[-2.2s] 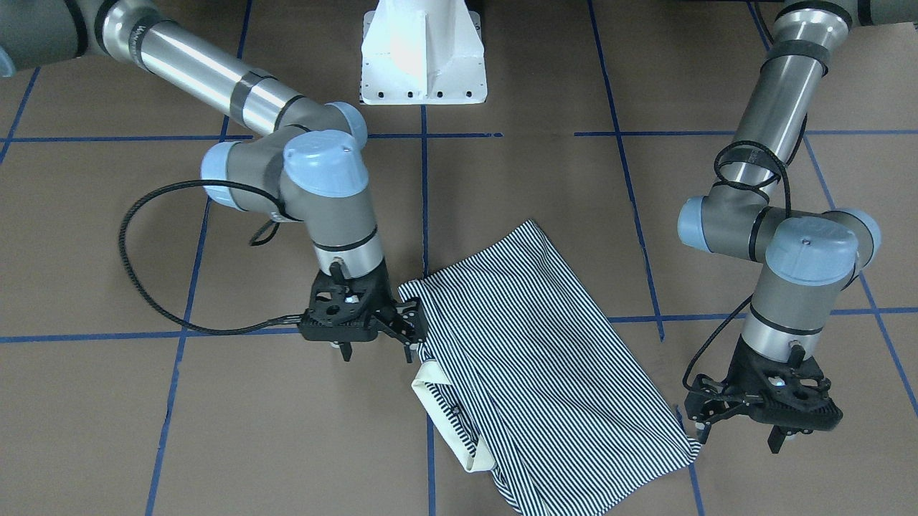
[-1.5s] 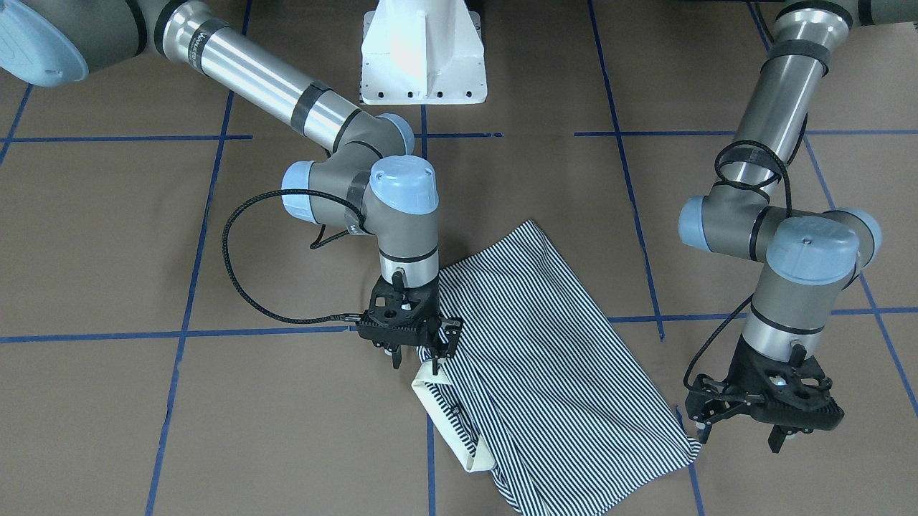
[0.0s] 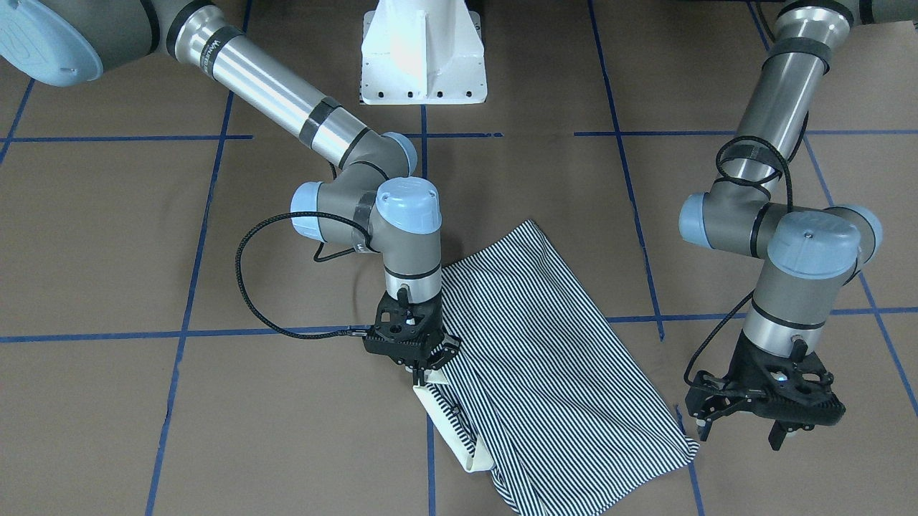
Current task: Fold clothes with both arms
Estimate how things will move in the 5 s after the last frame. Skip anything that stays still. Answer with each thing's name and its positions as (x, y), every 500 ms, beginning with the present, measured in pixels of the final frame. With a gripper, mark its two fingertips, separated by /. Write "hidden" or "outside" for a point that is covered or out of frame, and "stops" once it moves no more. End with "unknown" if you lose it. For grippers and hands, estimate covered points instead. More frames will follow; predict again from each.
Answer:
striped shirt: (542, 376) (500, 364) (457, 352) (440, 347) (437, 346) (435, 344) (435, 344) (435, 344) (429, 339) (420, 332) (411, 324)
robot's left gripper: (769, 446)/(703, 436) (767, 445)/(701, 435) (764, 444)/(697, 434) (756, 441)/(690, 430) stops
robot's right gripper: (423, 382)/(421, 382) (390, 362)/(388, 362) (344, 311)/(342, 311) (330, 294)/(327, 293) (353, 275)/(318, 277) (368, 230)/(316, 236) (380, 207)/(340, 220) (369, 213)/(356, 218) (360, 218)/(358, 219) (311, 213)/(309, 213) (319, 200)/(298, 205)

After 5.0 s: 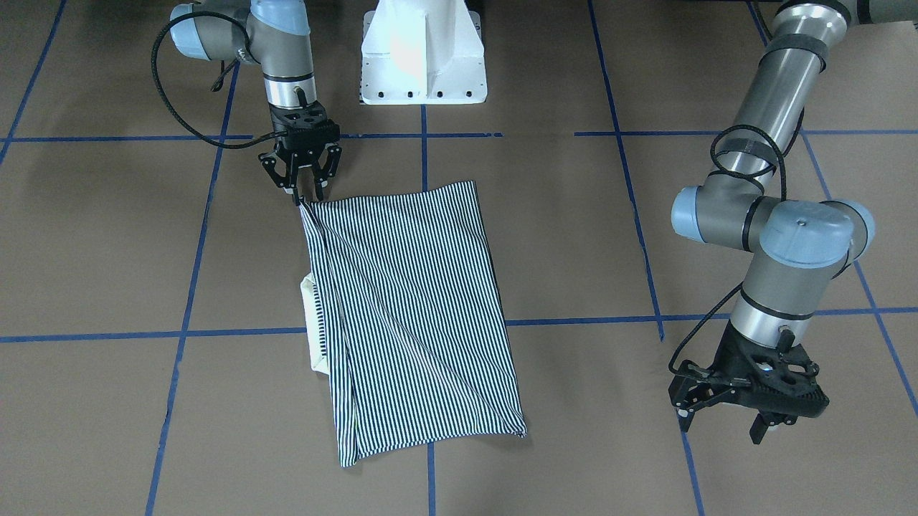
robot's left gripper: (750, 439)/(684, 427) (737, 433)/(672, 419) (703, 389)/(641, 374) (691, 374)/(630, 360) (688, 372)/(628, 359) (685, 371)/(624, 358) (682, 370)/(622, 357) (678, 369)/(618, 356) (676, 369)/(616, 355) (670, 367)/(609, 351) (668, 367)/(606, 349)
robot's right gripper: (320, 200)/(299, 205) (348, 216)/(297, 228) (349, 255)/(295, 264) (339, 265)/(287, 275) (333, 260)/(283, 271) (331, 256)/(282, 267) (312, 264)/(261, 276) (264, 280)/(210, 293) (276, 288)/(218, 301) (335, 301)/(277, 315) (346, 300)/(292, 313)

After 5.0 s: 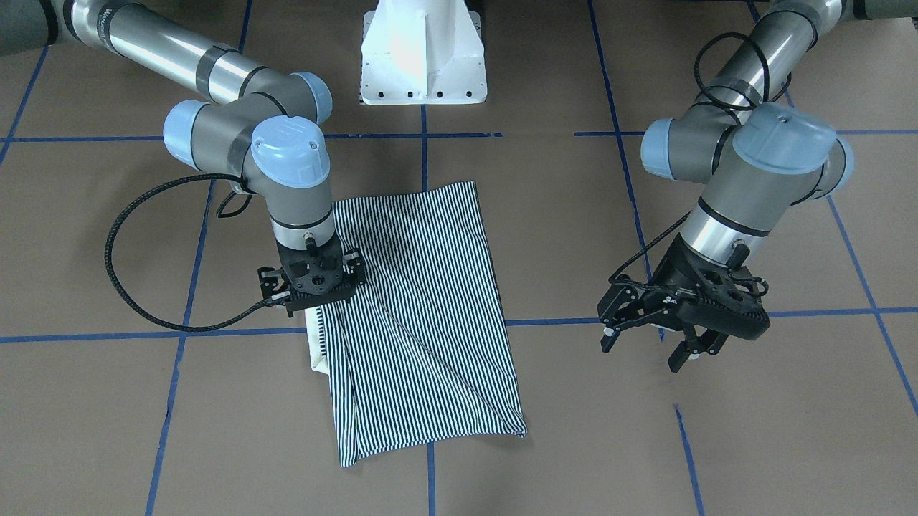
robot's left gripper: (668, 367)/(605, 349) (664, 367)/(601, 349) (661, 366)/(599, 347) (661, 365)/(599, 346) (654, 363)/(593, 344) (647, 360)/(587, 340) (646, 359)/(586, 340) (645, 359)/(585, 339) (642, 358)/(582, 339) (641, 358)/(581, 338) (635, 355)/(576, 335)
robot's right gripper: (347, 298)/(292, 312) (342, 258)/(315, 266) (329, 254)/(314, 258) (321, 256)/(318, 257) (299, 264)/(299, 264) (275, 262)/(271, 262) (289, 275)/(244, 284) (317, 327)/(258, 338) (322, 343)/(265, 354) (300, 350)/(243, 362) (230, 374)/(167, 388)

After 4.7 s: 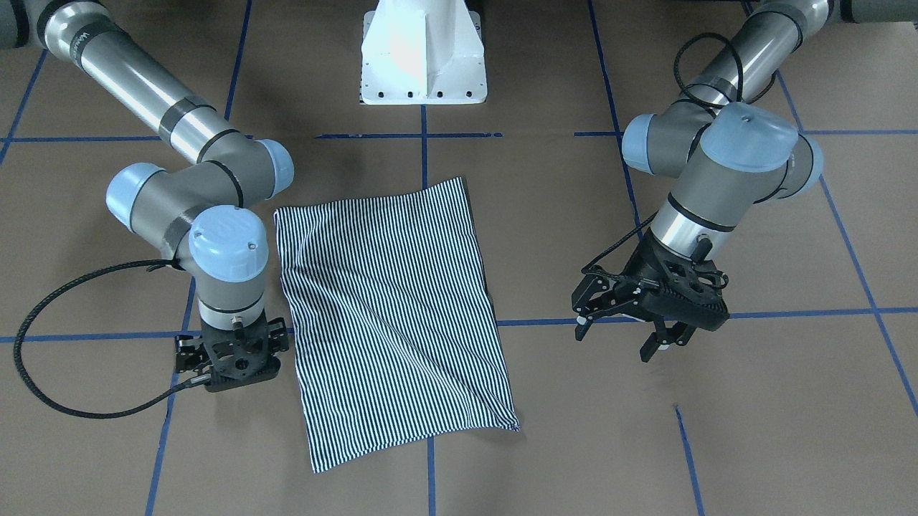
robot's left gripper: (639, 357)/(579, 337) (623, 346)/(564, 326) (547, 274)/(495, 257) (494, 201)/(452, 191) (473, 186)/(453, 186) (471, 189)/(454, 191) (462, 188)/(446, 190) (455, 189)/(447, 190) (452, 190)/(451, 190) (452, 192)/(452, 192) (456, 199)/(456, 199)
robot's right gripper: (267, 362)/(207, 375) (232, 374)/(168, 390) (247, 336)/(186, 346) (232, 267)/(187, 270) (228, 256)/(187, 260) (228, 256)/(188, 260) (227, 255)/(186, 260) (226, 256)/(185, 260) (232, 254)/(193, 257) (281, 236)/(252, 230) (334, 218)/(304, 206)

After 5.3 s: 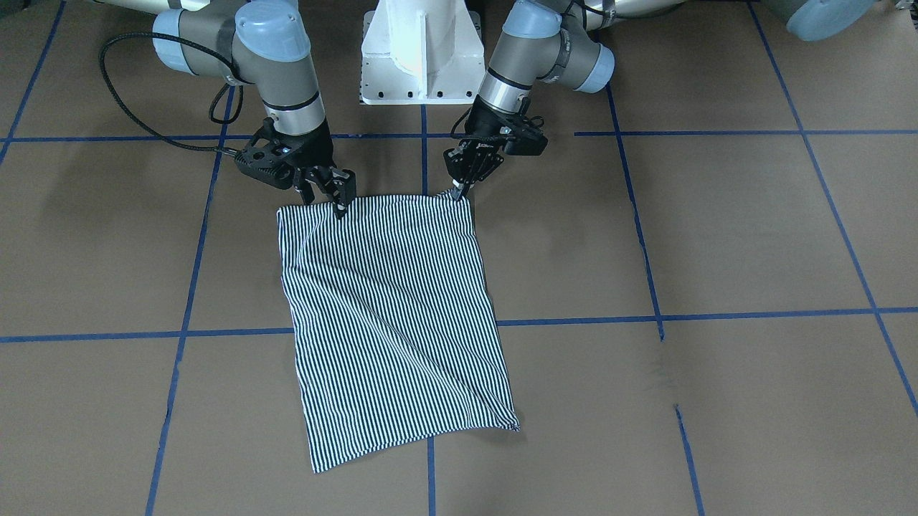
striped shirt: (396, 324) (396, 324) (396, 324) (396, 324) (396, 324) (396, 324) (396, 324) (396, 324) (397, 325) (397, 318) (394, 273)
robot's left gripper: (457, 200)/(456, 200) (458, 201)/(457, 201) (458, 201)/(457, 201) (456, 201)/(456, 201) (456, 200)/(456, 200) (455, 200)/(454, 200) (454, 199)/(453, 199) (454, 199)/(453, 199) (454, 199)/(453, 199) (453, 195)/(452, 195) (445, 139)/(444, 139)
robot's right gripper: (341, 216)/(311, 204) (330, 230)/(303, 219) (336, 235)/(311, 225) (339, 240)/(314, 230) (337, 240)/(312, 230) (338, 240)/(313, 230) (337, 242)/(317, 233) (334, 240)/(323, 235) (332, 237)/(330, 236) (339, 226)/(337, 225) (342, 159)/(340, 158)

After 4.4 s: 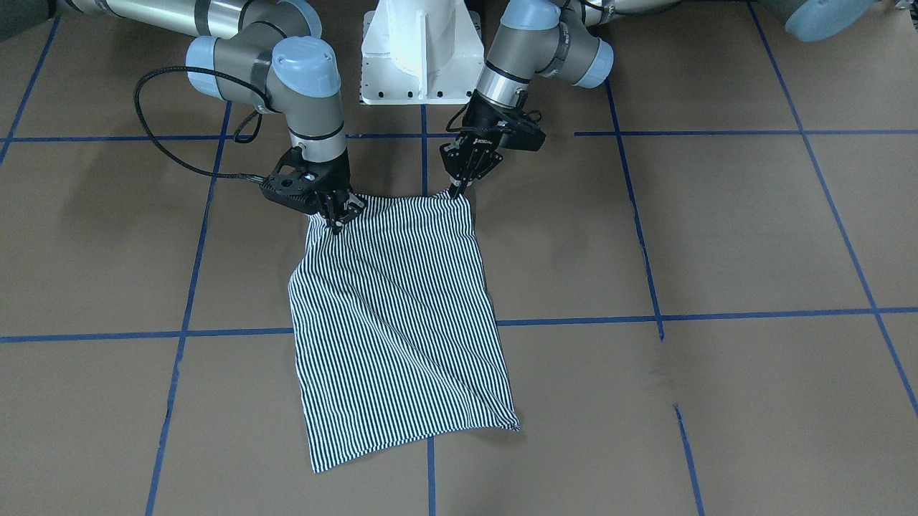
striped shirt: (397, 325) (394, 280) (391, 235) (388, 212) (385, 234) (382, 252) (377, 261) stops
robot's left gripper: (454, 197)/(453, 197) (445, 152)/(444, 152) (461, 76)/(460, 76) (455, 135)/(454, 135) (452, 201)/(451, 201) (446, 257)/(444, 257) (452, 277)/(451, 277) (464, 281)/(454, 282) (544, 267)/(493, 261) (578, 274)/(523, 267) (579, 273)/(525, 267)
robot's right gripper: (337, 230)/(335, 230) (342, 172)/(340, 171) (339, 108)/(337, 108) (337, 139)/(335, 138) (340, 180)/(338, 179) (335, 218)/(333, 217) (330, 269)/(328, 269) (331, 281)/(317, 276) (369, 271)/(319, 261) (401, 243)/(349, 242) (399, 237)/(349, 236)

